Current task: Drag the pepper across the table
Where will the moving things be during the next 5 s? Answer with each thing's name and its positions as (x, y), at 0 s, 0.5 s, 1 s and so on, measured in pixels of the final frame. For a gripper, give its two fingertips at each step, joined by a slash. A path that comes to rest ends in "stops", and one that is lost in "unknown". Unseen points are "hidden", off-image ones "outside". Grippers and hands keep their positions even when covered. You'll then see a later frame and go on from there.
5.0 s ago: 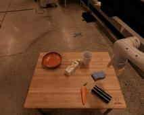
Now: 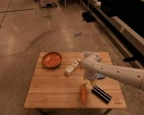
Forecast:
black cloth with white stripes: (101, 94) (101, 95) (101, 95) (101, 96) (101, 97) (101, 97) (100, 98) (100, 98) (100, 99) (100, 100) (100, 100)
robot's right gripper: (93, 89)/(83, 81) (92, 90)/(83, 83) (92, 91)/(82, 84) (91, 92)/(81, 85) (90, 92)/(81, 85) (90, 93)/(81, 86) (91, 92)/(82, 85) stops

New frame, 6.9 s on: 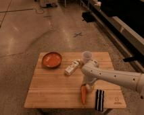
robot's right gripper: (92, 92)/(83, 85) (92, 92)/(83, 85) (92, 92)/(83, 85) (91, 94)/(81, 87) (90, 95)/(80, 88) (89, 95)/(78, 89) (86, 93)/(81, 90) (84, 92)/(83, 91) (89, 93)/(81, 89) (90, 93)/(81, 88) (91, 92)/(82, 88)

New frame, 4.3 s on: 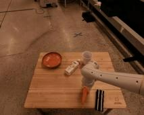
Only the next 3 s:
orange carrot-shaped pepper: (85, 94) (85, 94) (85, 94) (85, 94) (85, 94) (85, 92) (84, 89)
robot's right gripper: (90, 93)/(81, 88) (90, 92)/(81, 88) (91, 92)/(82, 88) (89, 91)/(84, 89) (86, 90)/(85, 89) (86, 87)/(85, 87) (85, 85)/(84, 85)

